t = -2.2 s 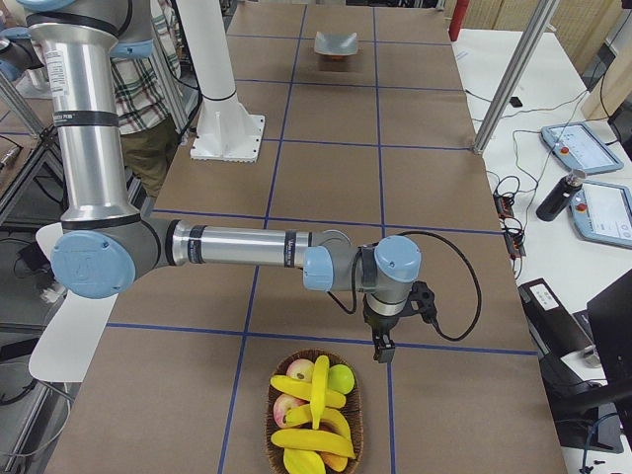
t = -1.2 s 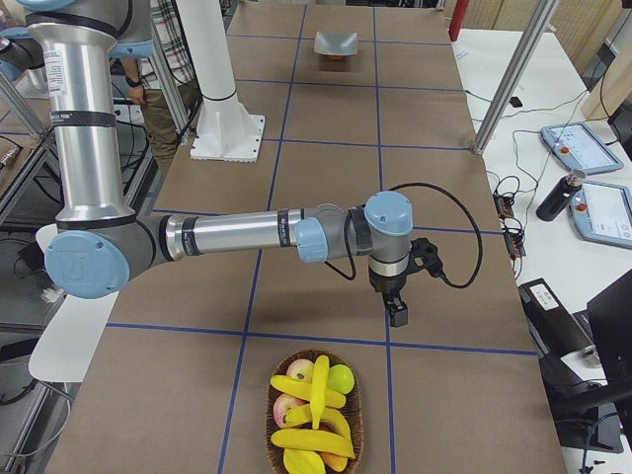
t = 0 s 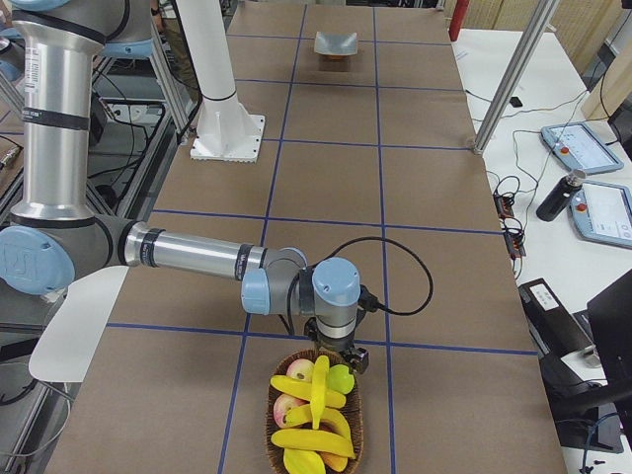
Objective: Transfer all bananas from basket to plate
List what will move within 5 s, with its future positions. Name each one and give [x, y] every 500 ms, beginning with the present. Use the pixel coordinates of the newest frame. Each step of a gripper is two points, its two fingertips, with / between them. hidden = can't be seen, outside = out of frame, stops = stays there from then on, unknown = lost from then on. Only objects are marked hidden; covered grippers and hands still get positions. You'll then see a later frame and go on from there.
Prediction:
yellow banana: [319, 389] [315, 392] [311, 394] [314, 393] [318, 391] [333, 374] [348, 357] [369, 315] [391, 254] [402, 197] [404, 160]
robot's right gripper: [320, 348]/[351, 369] [298, 369]/[328, 389] [302, 383]/[324, 398] [305, 387]/[324, 400] [312, 384]/[328, 394] [324, 376]/[340, 386] [348, 351]/[362, 361] [372, 307]/[383, 319] [391, 248]/[400, 259] [399, 189]/[406, 199] [399, 148]/[403, 157]

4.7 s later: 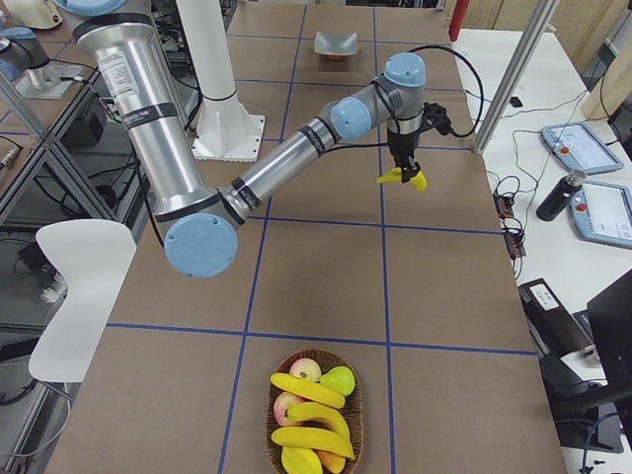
yellow banana: [404, 177] [403, 150] [403, 123] [398, 101] [392, 89] [386, 80] [380, 71] [379, 66] [380, 64] [382, 62] [384, 60]
robot's left gripper: outside outside/[395, 2] [394, 20]/[393, 23] [386, 35]/[394, 34] [388, 42]/[403, 41] [388, 52]/[405, 50] [386, 56]/[403, 54] [379, 63]/[395, 63] [376, 66]/[391, 66] [380, 69]/[388, 68] [384, 67]/[391, 67]
robot's right gripper: [400, 171]/[405, 181] [398, 137]/[402, 146] [396, 120]/[400, 127] [389, 101]/[394, 106] [378, 84]/[385, 86] [370, 77]/[377, 79] [368, 73]/[374, 75] [368, 68]/[375, 70] [369, 67]/[375, 69] [367, 67]/[373, 69] [361, 60]/[373, 66]

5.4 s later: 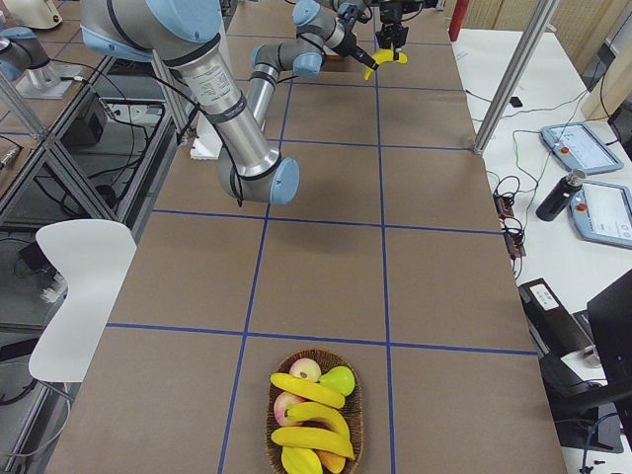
yellow banana: [385, 59] [388, 48] [370, 39] [351, 30] [342, 29] [339, 30] [335, 31] [341, 36] [347, 41] [340, 44] [335, 45]
robot's left gripper: [389, 62]/[396, 62] [388, 52]/[395, 51] [370, 44]/[375, 44] [354, 35]/[358, 35] [340, 25]/[342, 25] [333, 28]/[334, 29] [336, 32]/[337, 34] [342, 35]/[342, 37] [344, 36]/[344, 38] [345, 33]/[345, 36] [351, 25]/[351, 28]
robot's right gripper: [362, 58]/[377, 68] [376, 75]/[390, 88] [391, 102]/[404, 119] [403, 136]/[416, 155] [405, 172]/[424, 192] [406, 203]/[429, 223] [408, 219]/[433, 239] [409, 219]/[433, 240] [409, 219]/[434, 240] [408, 220]/[433, 241] [406, 235]/[428, 260]

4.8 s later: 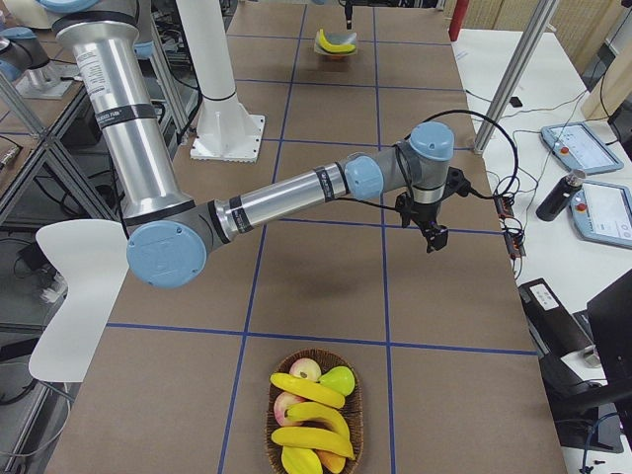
yellow banana: [308, 390] [308, 390] [308, 390] [308, 390] [308, 390] [308, 390] [308, 390] [308, 390] [307, 389] [324, 371] [352, 336]
robot's left gripper: [348, 28]/[348, 31] [358, 20]/[356, 23] [364, 17]/[360, 21] stops
robot's right gripper: [406, 227]/[430, 249] [399, 258]/[421, 286] [375, 314]/[397, 346] [329, 353]/[345, 388] [320, 368]/[333, 404] [319, 368]/[331, 402] [316, 377]/[327, 408] [316, 378]/[325, 401] [321, 378]/[328, 396] [334, 371]/[342, 386] [363, 344]/[371, 360]

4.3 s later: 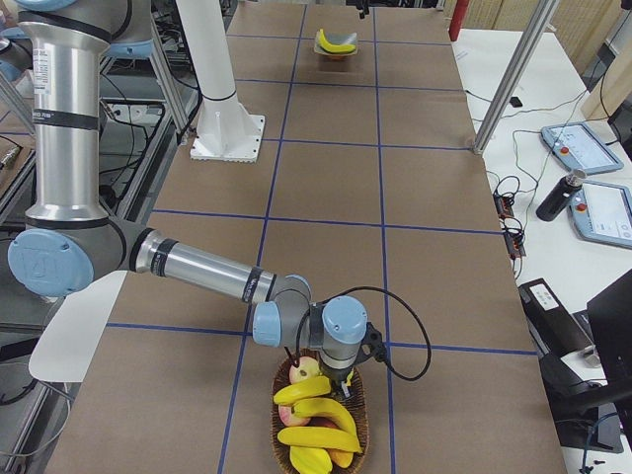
yellow banana: [311, 387] [339, 352] [368, 316] [384, 270] [390, 213] [396, 157] [394, 114] [387, 92] [379, 79] [375, 69] [374, 64]
robot's left gripper: [367, 15]/[362, 20] [366, 15]/[362, 20] [367, 15]/[362, 20] [371, 15]/[366, 19] [384, 20]/[378, 22] [390, 27]/[386, 27] [384, 46]/[378, 44] [372, 57]/[363, 52] [358, 67]/[346, 59] [355, 68]/[342, 61] [351, 71]/[341, 65]
robot's right gripper: [328, 376]/[335, 391] [348, 363]/[356, 379] [381, 313]/[387, 328] [404, 255]/[408, 268] [410, 190]/[411, 201] [406, 147]/[405, 157] [399, 105]/[396, 116] [388, 84]/[385, 94] [378, 69]/[375, 79] [370, 62]/[367, 72] [367, 54]/[364, 65]

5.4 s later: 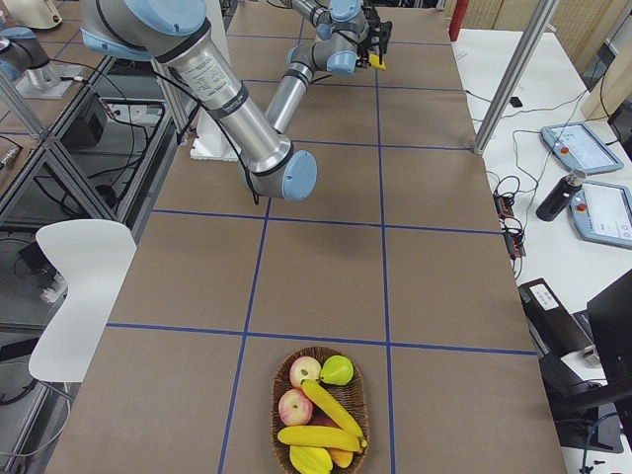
yellow banana: [373, 60] [371, 51] [369, 41] [362, 25] [355, 26] [348, 27] [344, 33] [340, 40] stops
robot's left gripper: [347, 73]/[341, 69] [348, 73]/[344, 71] [359, 53]/[357, 52] [354, 37]/[352, 37] [344, 34]/[342, 36] [341, 35]/[338, 37] [342, 30]/[333, 35] [350, 26]/[340, 30] [358, 24]/[347, 28] stops
robot's right gripper: [372, 52]/[369, 65] [382, 54]/[377, 79] [397, 109]/[391, 132] [401, 158]/[397, 180] [401, 194]/[402, 217] [401, 205]/[404, 229] [402, 205]/[405, 230] [403, 213]/[407, 238] [408, 252]/[417, 281] [395, 296]/[406, 330] [362, 347]/[372, 386]

